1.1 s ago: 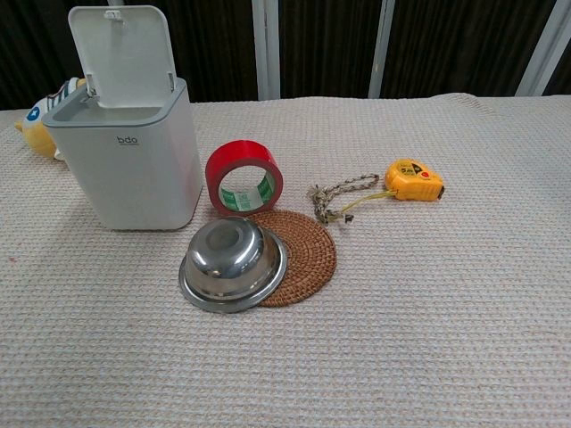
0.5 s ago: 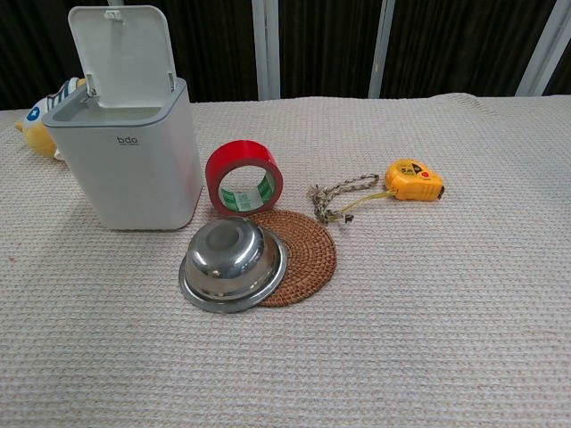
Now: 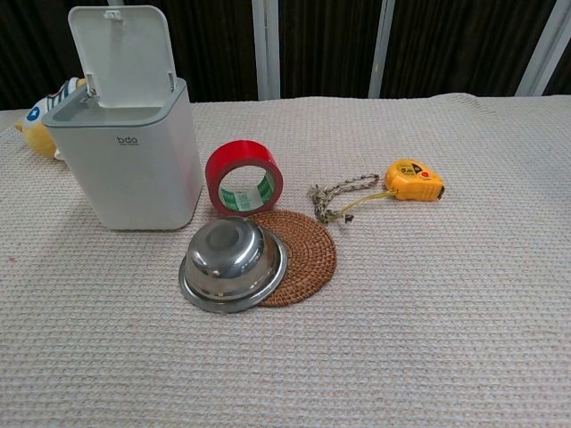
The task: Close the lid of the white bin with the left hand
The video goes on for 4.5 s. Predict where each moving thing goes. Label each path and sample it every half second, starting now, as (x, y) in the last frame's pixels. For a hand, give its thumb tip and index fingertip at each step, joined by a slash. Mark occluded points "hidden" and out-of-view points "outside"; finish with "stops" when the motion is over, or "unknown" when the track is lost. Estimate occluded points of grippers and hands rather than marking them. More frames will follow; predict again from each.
white bin lid: (124, 56) (124, 56) (124, 56) (122, 56) (113, 64) (109, 86) (114, 100) stops
left robot hand: outside outside outside (67, 12)/(101, 6) (47, 29)/(89, 31) (29, 64)/(81, 78) (41, 93)/(91, 105) (48, 98)/(98, 108) (45, 84)/(97, 81) (37, 62)/(95, 37)

